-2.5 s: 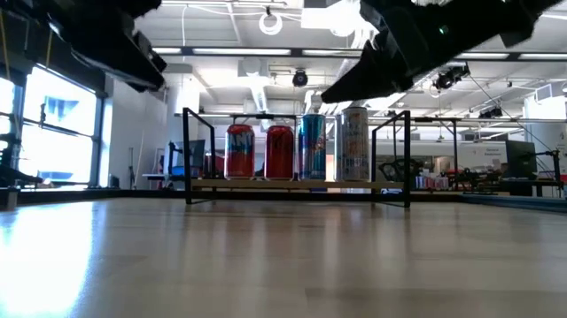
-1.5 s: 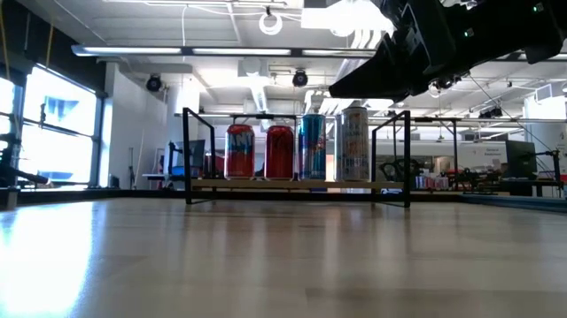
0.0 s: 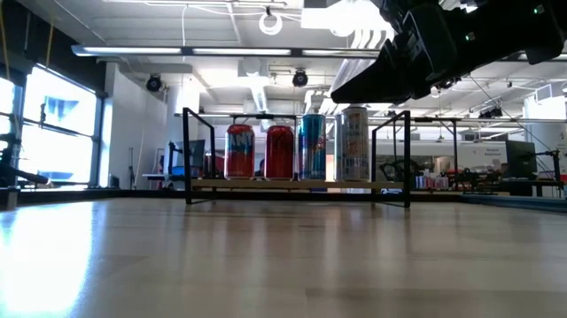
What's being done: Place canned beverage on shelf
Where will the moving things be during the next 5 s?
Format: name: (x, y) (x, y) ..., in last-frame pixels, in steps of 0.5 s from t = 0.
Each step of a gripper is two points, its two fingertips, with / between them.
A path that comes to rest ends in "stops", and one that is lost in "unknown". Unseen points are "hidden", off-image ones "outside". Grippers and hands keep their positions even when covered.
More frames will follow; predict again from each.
red Fanta can: hidden hidden hidden hidden hidden hidden hidden (38, 127) (178, 146) (186, 148) (194, 150)
robot's left gripper: outside outside outside outside outside outside outside (68, 75)/(17, 62) (191, 112)/(178, 108) (201, 118)/(193, 114) (200, 118)/(190, 111)

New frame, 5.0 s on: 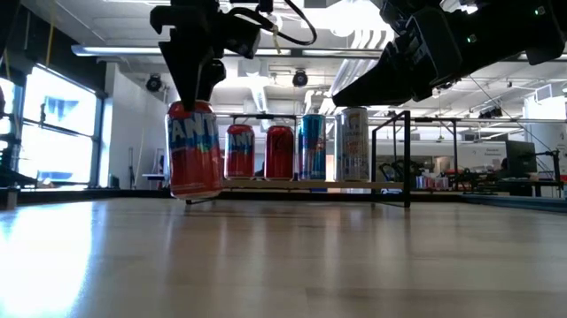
red Fanta can: (194, 150) (209, 159) (214, 163) stops
robot's left gripper: (200, 118)/(190, 111) (208, 118)/(198, 109) (199, 114)/(190, 108) (222, 46)/(218, 34) (182, 61)/(165, 43) (180, 47)/(162, 26) (189, 31)/(173, 8) (187, 29)/(169, 4) stops
robot's right gripper: (336, 102)/(336, 102) (337, 104)/(337, 104) (338, 106)/(338, 106) (348, 84)/(348, 84) outside outside outside stops

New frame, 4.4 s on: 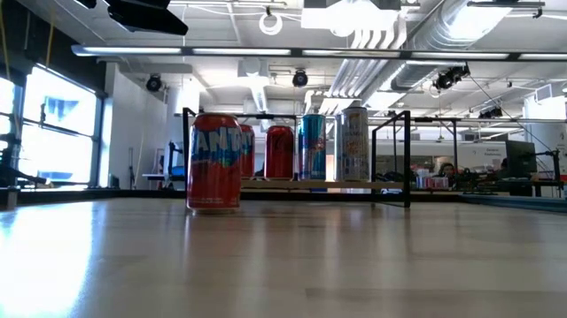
red Coca-Cola can: hidden hidden hidden hidden hidden hidden hidden hidden (335, 94) (309, 113) (283, 135)
robot's left gripper: (187, 29)/(169, 5) (187, 29)/(168, 6) (187, 29)/(168, 6) (186, 31)/(168, 7) (186, 31)/(168, 7) (186, 31)/(168, 7) (180, 42)/(161, 21) (146, 71)/(120, 56) (129, 58)/(90, 36) (130, 58)/(93, 36) (133, 56)/(101, 36)
robot's right gripper: outside outside outside outside outside outside outside outside (373, 33)/(380, 57) (279, 85)/(291, 96) (283, 104)/(292, 110)

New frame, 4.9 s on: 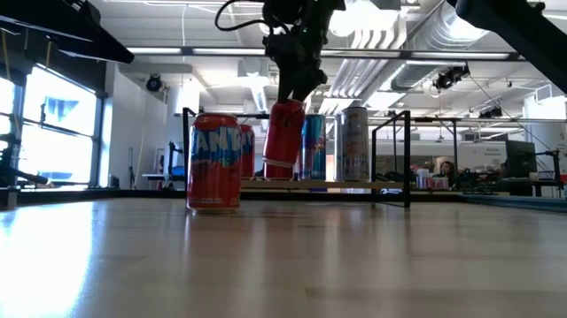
red Coca-Cola can: (283, 133) (281, 141) (279, 149) stops
robot's left gripper: (132, 56)/(97, 35) (139, 60)/(112, 41) (139, 60)/(112, 39) (135, 60)/(102, 36) (140, 57)/(117, 35) (147, 72)/(141, 65) (172, 122)/(171, 121) (195, 106)/(203, 105) (200, 115)/(206, 115) (199, 113)/(209, 112) (205, 123)/(218, 122)
robot's right gripper: (283, 103)/(293, 109) (281, 112)/(290, 117) (272, 119)/(282, 124) (270, 115)/(280, 118) (285, 106)/(286, 107) (297, 85)/(297, 85) (339, 82)/(339, 82) stops

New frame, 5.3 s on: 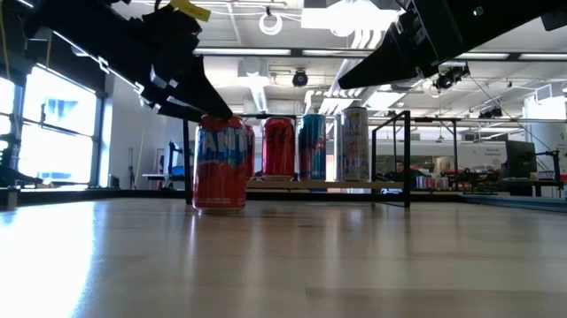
red Fanta can: (220, 163) (220, 163) (223, 158) (229, 134) (232, 135) (235, 138) (231, 149) stops
robot's left gripper: (215, 122)/(230, 117) (221, 129)/(235, 125) (234, 127)/(242, 124) (237, 89)/(240, 85) (231, 92)/(235, 88) (243, 111)/(248, 109) (239, 120)/(244, 118) (239, 119)/(246, 117) (239, 110)/(246, 107) (219, 112)/(225, 113) (219, 115)/(219, 115)
robot's right gripper: (342, 85)/(342, 85) (342, 85)/(342, 85) (342, 86)/(342, 86) (343, 88)/(343, 88) (343, 88)/(343, 88) (344, 90)/(344, 90) (341, 104)/(341, 104) stops

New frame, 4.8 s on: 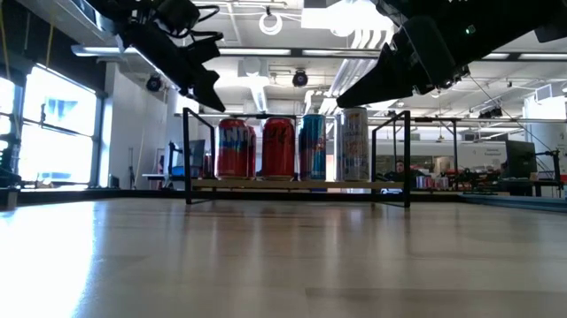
robot's left gripper: (224, 110)/(224, 110) (223, 122)/(223, 122) (227, 121)/(227, 121) (231, 115)/(231, 115) (235, 98)/(235, 98) (219, 89)/(219, 89) (204, 81)/(204, 81) (189, 89)/(189, 89) (168, 87)/(168, 87) (156, 87)/(156, 87) (148, 74)/(148, 74)
robot's right gripper: (340, 104)/(340, 104) (340, 104)/(340, 104) (340, 104)/(340, 104) (339, 104)/(339, 104) (326, 104)/(326, 104) (328, 90)/(328, 90) (384, 89)/(384, 89) (419, 94)/(419, 94) (430, 89)/(430, 89) (434, 83)/(434, 83) (431, 87)/(431, 87)

